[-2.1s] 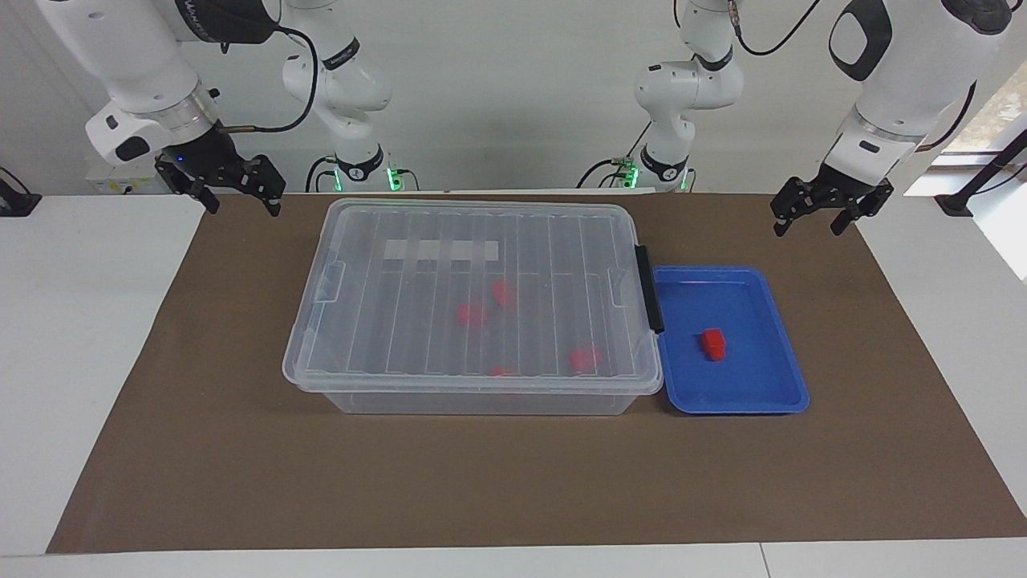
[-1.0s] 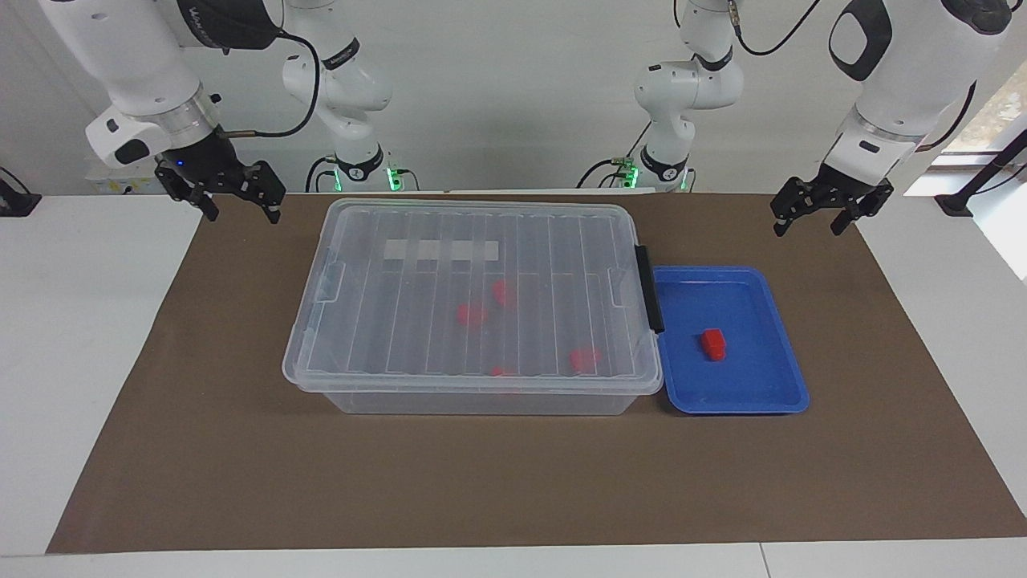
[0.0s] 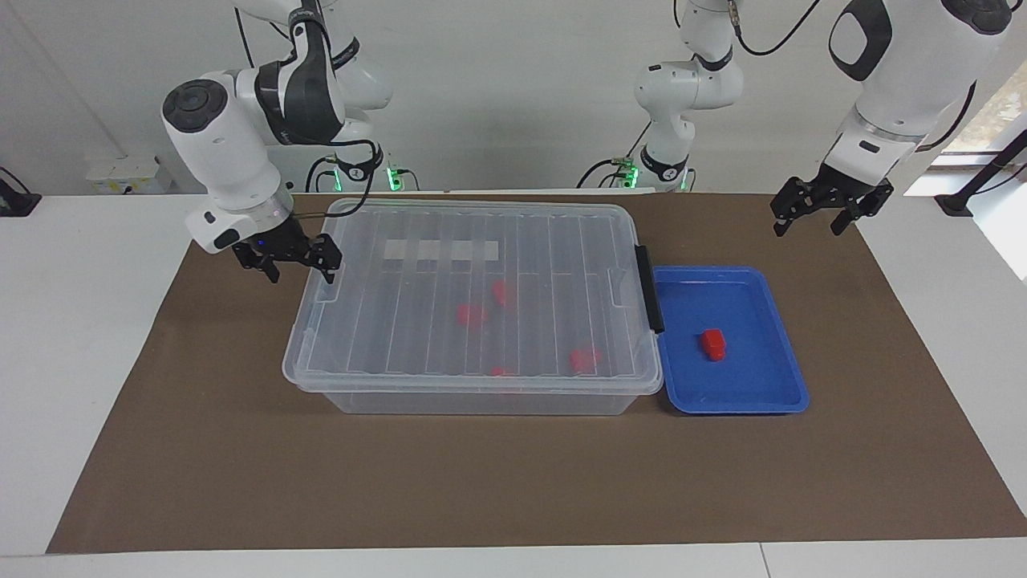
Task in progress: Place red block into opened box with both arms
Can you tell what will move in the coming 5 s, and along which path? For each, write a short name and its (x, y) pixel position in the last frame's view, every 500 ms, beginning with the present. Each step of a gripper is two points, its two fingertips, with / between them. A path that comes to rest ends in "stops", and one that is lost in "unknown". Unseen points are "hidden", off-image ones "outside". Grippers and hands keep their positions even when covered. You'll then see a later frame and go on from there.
clear plastic lid: (475, 292) (468, 292) (457, 292) (421, 292) (384, 292) (363, 291) (352, 291) stops
red block: (712, 344) (712, 344) (712, 344) (712, 344) (712, 344) (712, 344) (712, 344) (715, 342) (715, 324) (690, 276) (618, 266)
robot's left gripper: (784, 231)/(838, 228) (784, 231)/(838, 228) (784, 231)/(838, 228) (784, 231)/(838, 228) (750, 250)/(802, 249) (706, 300)/(751, 299) (691, 339)/(732, 337) (702, 342)/(728, 341) (718, 322)/(734, 321) (702, 265)/(720, 265) (607, 264)/(624, 264)
robot's right gripper: (278, 278)/(329, 279) (276, 282)/(325, 285) (258, 281)/(307, 283) (217, 284)/(268, 285) (184, 284)/(237, 282) (161, 281)/(215, 277) (155, 280)/(210, 276) (152, 279)/(206, 275) (146, 276)/(203, 271) (166, 214)/(229, 208) (186, 202)/(246, 199)

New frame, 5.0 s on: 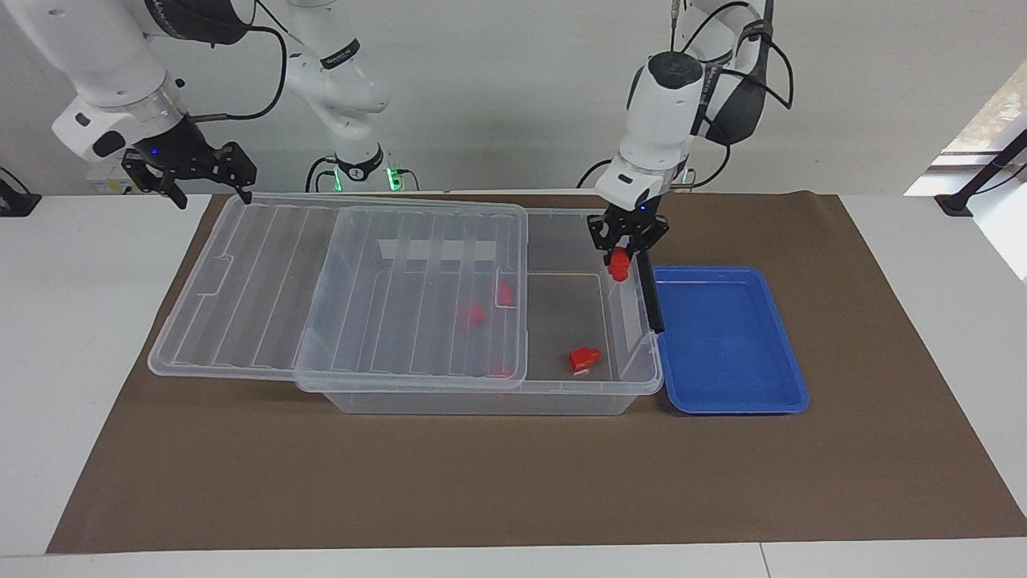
clear plastic lid: (347, 291) (347, 291) (347, 291) (347, 291) (347, 291) (347, 291) (347, 291) (351, 291) (379, 292) (426, 292) (455, 292)
red block: (619, 265) (581, 292) (578, 304) stops
robot's left gripper: (610, 263)/(627, 263) (571, 291)/(587, 291) (569, 305)/(584, 304) (557, 306)/(584, 305) (554, 289)/(597, 287) (602, 240)/(648, 236) (679, 251)/(729, 249) (764, 234)/(819, 232) (794, 219)/(848, 217) stops
robot's right gripper: (185, 202)/(246, 198) (209, 203)/(269, 201) (198, 213)/(259, 211) (199, 214)/(260, 212) (194, 217)/(254, 215) (132, 233)/(155, 232) (147, 271)/(148, 271) (180, 284)/(180, 284) (214, 289)/(214, 289) (257, 292)/(257, 292) (284, 292)/(285, 292)

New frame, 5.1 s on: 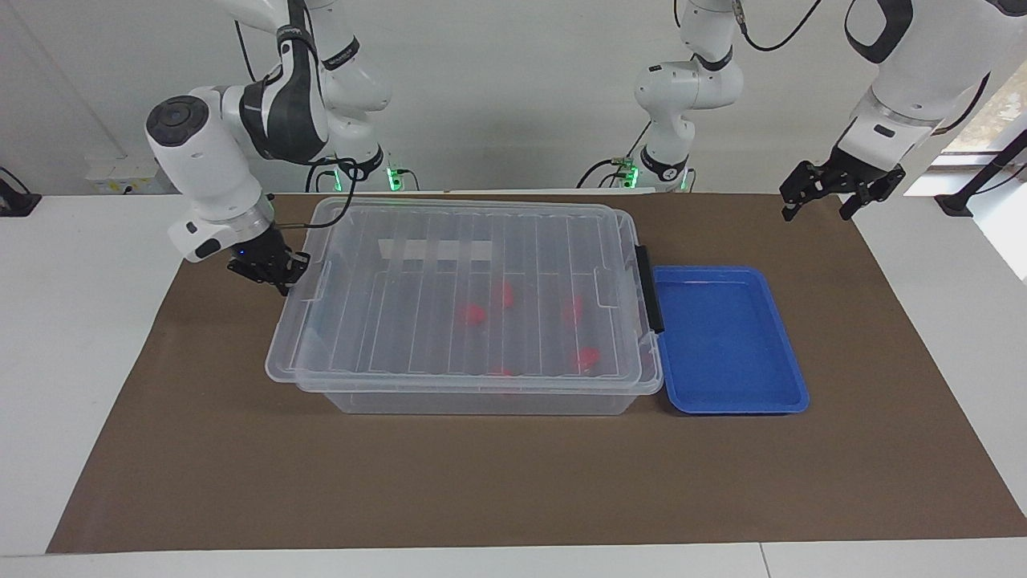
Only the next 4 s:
clear plastic lid: (457, 292) (473, 292) stops
robot's right gripper: (286, 292)/(287, 292) (303, 292)/(303, 292) (281, 279)/(302, 280) (216, 200)/(274, 205) (206, 201)/(264, 206) (214, 210)/(272, 214) stops

